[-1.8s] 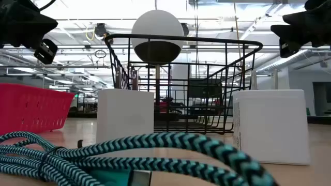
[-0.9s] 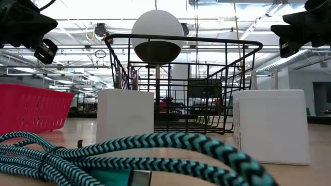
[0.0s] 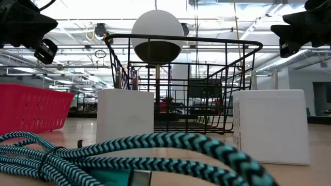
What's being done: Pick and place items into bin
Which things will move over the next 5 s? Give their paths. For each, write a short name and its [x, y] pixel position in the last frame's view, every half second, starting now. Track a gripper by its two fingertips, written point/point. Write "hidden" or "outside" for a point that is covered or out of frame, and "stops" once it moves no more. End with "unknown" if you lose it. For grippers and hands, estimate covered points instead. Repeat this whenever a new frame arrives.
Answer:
left gripper: [56, 22]/[57, 24] [56, 22]/[57, 24] [56, 22]/[57, 24] [56, 22]/[57, 24] [56, 22]/[57, 24] [56, 22]/[57, 24] [58, 21]/[59, 23] [61, 19]/[62, 22] [57, 9]/[59, 12] [54, 0]/[56, 2] [59, 0]/[65, 0]
right gripper: [272, 27]/[271, 29] [272, 27]/[271, 29] [272, 27]/[271, 29] [278, 17]/[272, 18] [284, 6]/[273, 7] [292, 0]/[274, 0] [284, 0]/[266, 4] [249, 0]/[235, 1] [230, 0]/[219, 0] [220, 0]/[209, 0] [220, 0]/[209, 0]

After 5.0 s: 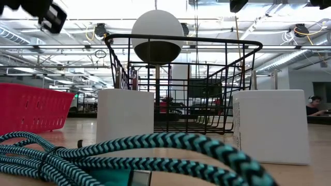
teal braided cable: [122, 161] [122, 161] [122, 161] [122, 161] [122, 161] [122, 161] [131, 150] [93, 101] [64, 74] [40, 56] hidden
slim white charger: [125, 125] [125, 125] [125, 125] [125, 125] [125, 125] [125, 125] [136, 123] [139, 123] stops
left gripper: [59, 0]/[65, 0] [42, 0]/[63, 12] [24, 0]/[60, 24] [9, 40]/[62, 61] [0, 114]/[60, 115] [0, 161]/[73, 144] [35, 160]/[63, 153] [9, 110]/[15, 107] [0, 79]/[2, 77] [0, 54]/[0, 55] outside
right gripper: [220, 0]/[209, 0] [239, 0]/[224, 0] [257, 0]/[238, 0] [261, 0]/[241, 0] stops

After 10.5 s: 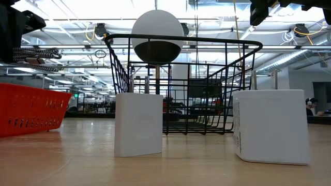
black and white braided cable: [28, 58] [28, 79] [28, 87] stops
large white charger: [271, 125] [271, 125] [271, 125] [271, 125] [271, 125] [271, 125] [271, 125] [271, 125] [271, 125] [268, 124] [257, 101]
left gripper: [7, 62]/[15, 62] [2, 69]/[12, 72] [4, 73]/[15, 75] [12, 67]/[22, 69] [22, 54]/[34, 55] [33, 37]/[48, 39] [44, 21]/[63, 22] [47, 17]/[66, 14] [49, 14]/[68, 7] stops
right gripper: [261, 0]/[241, 0] [261, 0]/[241, 0] [261, 0]/[241, 0] [262, 0]/[241, 0] outside outside outside outside [310, 71]/[267, 89] [296, 114]/[268, 112] [282, 105]/[264, 102]

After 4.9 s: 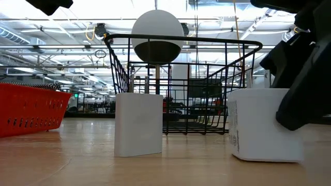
large white charger: [265, 123] [226, 14] hidden hidden [164, 22] [164, 80] [160, 100] [162, 105] [164, 109] [165, 111] [166, 113]
right gripper: [285, 123]/[269, 120] [267, 33]/[243, 31] outside outside [165, 24]/[173, 29] [164, 78]/[172, 80] [160, 94]/[168, 97] [162, 100]/[171, 101] [165, 105]/[175, 105] [165, 104]/[175, 104] [165, 102]/[176, 102]

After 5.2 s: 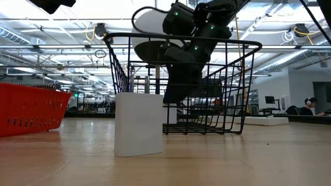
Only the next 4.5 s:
large white charger: [167, 114] [167, 114] [167, 114] [167, 114] [167, 114] [166, 114] [164, 114] [163, 114] [161, 114] [160, 114]
right gripper: [164, 101]/[176, 102] [155, 59]/[167, 60] [173, 0]/[163, 15] [161, 0]/[154, 13] [150, 0]/[144, 11] [144, 7]/[141, 19] [143, 18]/[142, 34] [143, 29]/[142, 49] [148, 50]/[144, 64] [148, 104]/[140, 88]

